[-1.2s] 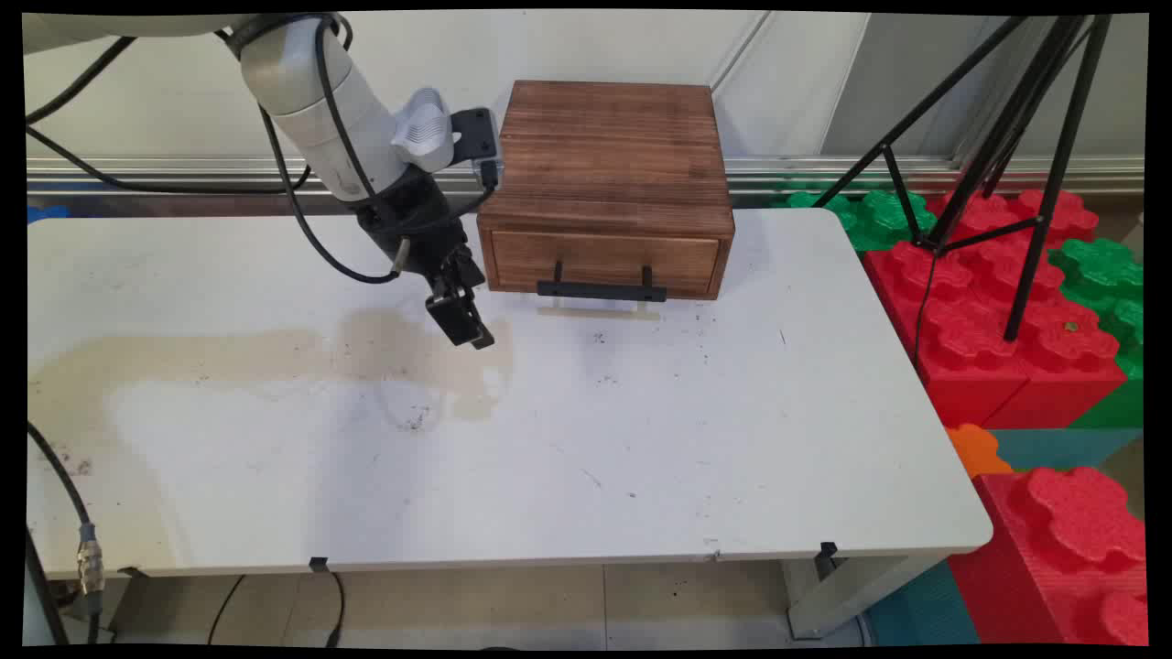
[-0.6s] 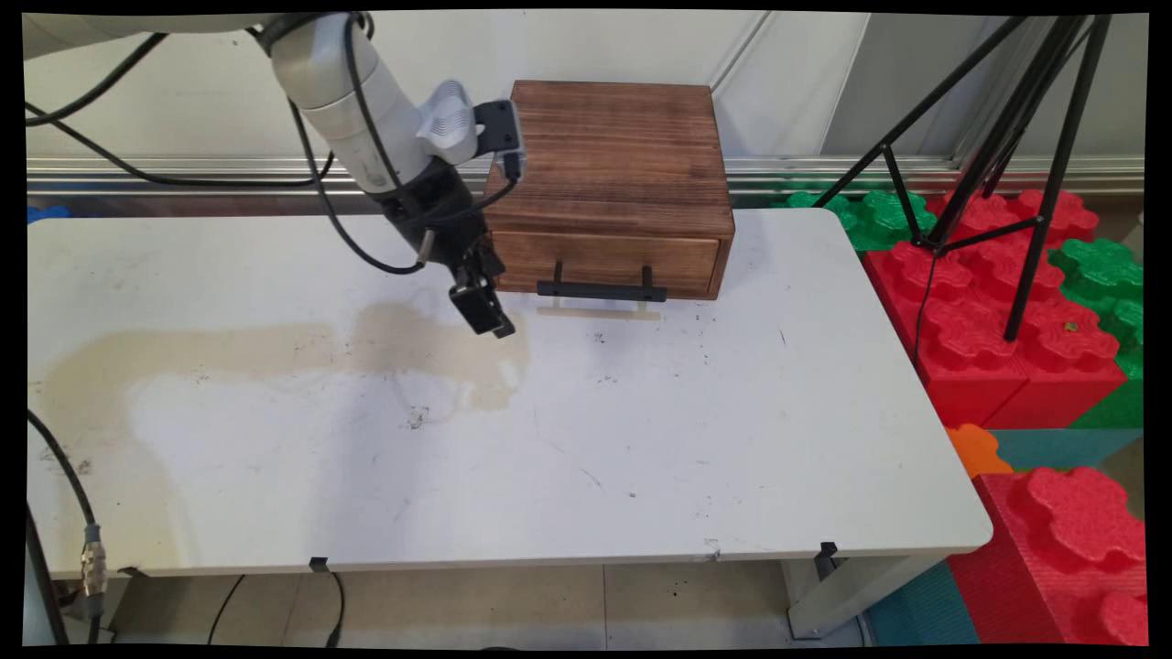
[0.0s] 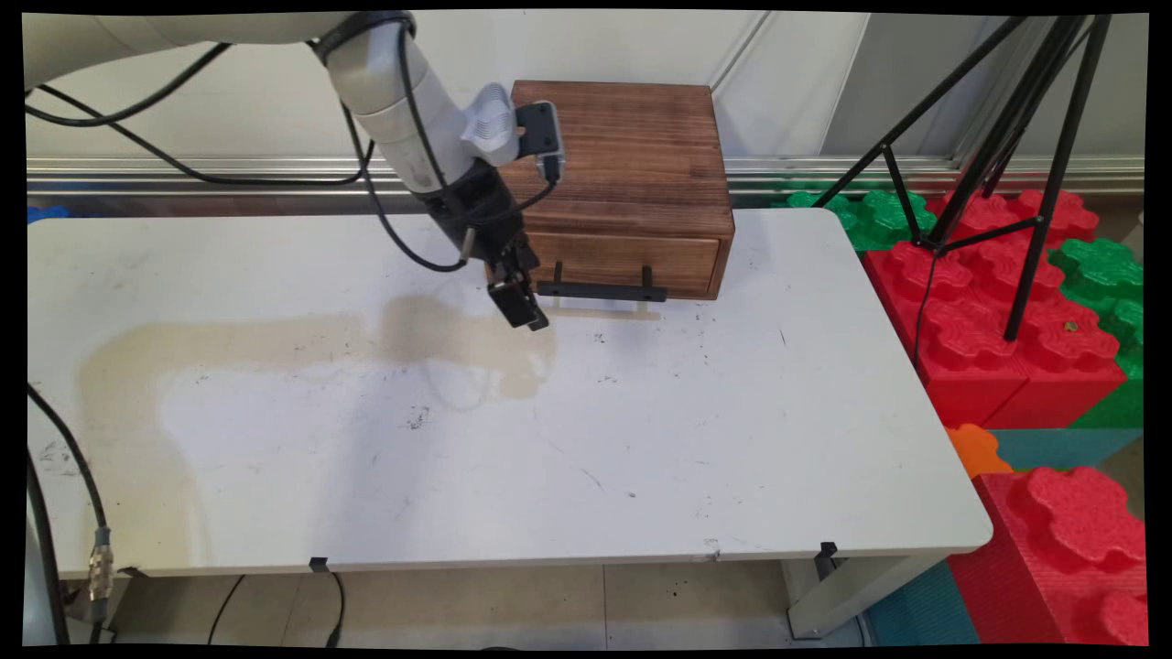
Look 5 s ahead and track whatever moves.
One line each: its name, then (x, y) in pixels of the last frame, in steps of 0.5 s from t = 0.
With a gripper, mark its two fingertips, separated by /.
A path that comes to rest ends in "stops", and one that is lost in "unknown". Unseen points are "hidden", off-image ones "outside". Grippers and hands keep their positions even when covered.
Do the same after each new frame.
black robot gripper: (538, 326)/(533, 267) (555, 323)/(551, 266) (566, 323)/(565, 266) (573, 325)/(575, 269) (574, 330)/(579, 276) (572, 338)/(578, 283) (571, 344)/(577, 289) (573, 350)/(578, 294) (576, 355)/(579, 299) (576, 365)/(580, 307) (575, 377)/(580, 318)

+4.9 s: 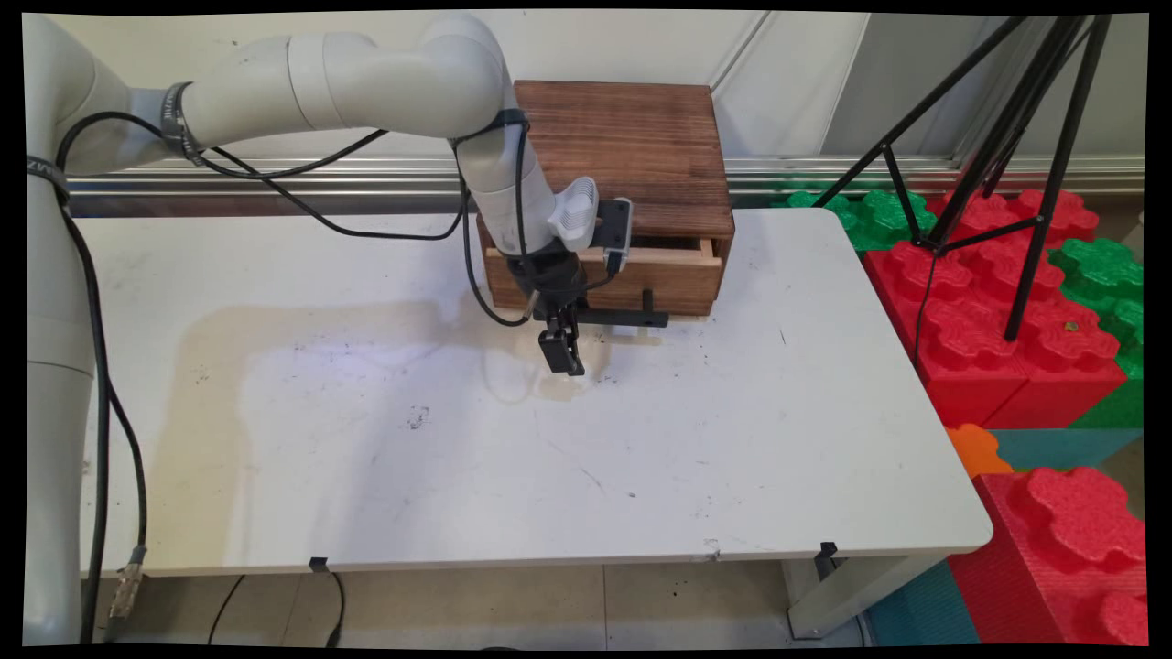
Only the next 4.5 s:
wooden drawer with black handle: (604, 236) (604, 245) (604, 254) (604, 266) (604, 278) (603, 290) (602, 303) (601, 314) (601, 321) (601, 328)
black robot gripper: (575, 373)/(580, 315) (576, 386)/(580, 325) (577, 400)/(580, 337) (579, 415)/(580, 351) (579, 432)/(580, 367) (578, 452)/(578, 383) (576, 473)/(576, 401) (573, 488)/(573, 416) (570, 497)/(570, 426) (568, 505)/(568, 434)

